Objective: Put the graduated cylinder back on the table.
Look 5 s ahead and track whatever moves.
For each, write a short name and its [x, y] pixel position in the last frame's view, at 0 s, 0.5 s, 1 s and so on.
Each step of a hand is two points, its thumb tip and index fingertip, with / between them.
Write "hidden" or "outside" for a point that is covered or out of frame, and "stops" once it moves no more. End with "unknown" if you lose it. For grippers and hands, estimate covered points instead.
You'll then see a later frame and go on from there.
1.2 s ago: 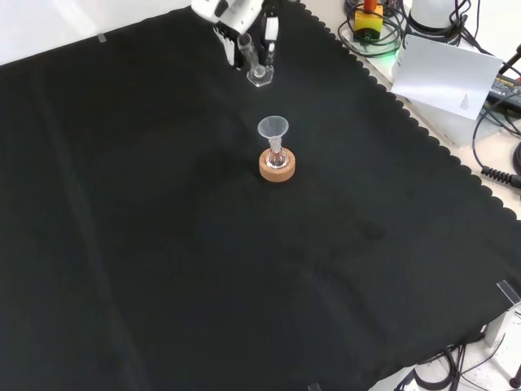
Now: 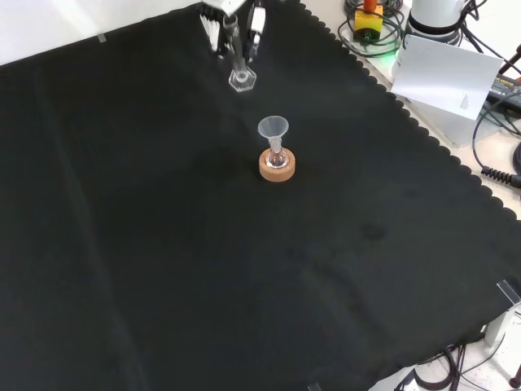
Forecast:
clear graduated cylinder: [237, 54] [228, 69] [219, 84] [210, 97] [201, 109] [199, 116] [200, 119] [199, 118] [197, 117] [194, 116] [192, 116]
five-fingered robot hand: [248, 59]/[222, 55] [238, 73]/[215, 70] [229, 87]/[207, 84] [220, 100]/[199, 97] [212, 112]/[191, 110] [209, 120]/[189, 118] [210, 124]/[190, 122] [209, 122]/[185, 125] [209, 117]/[175, 120] [209, 112]/[166, 115] [209, 108]/[159, 112]

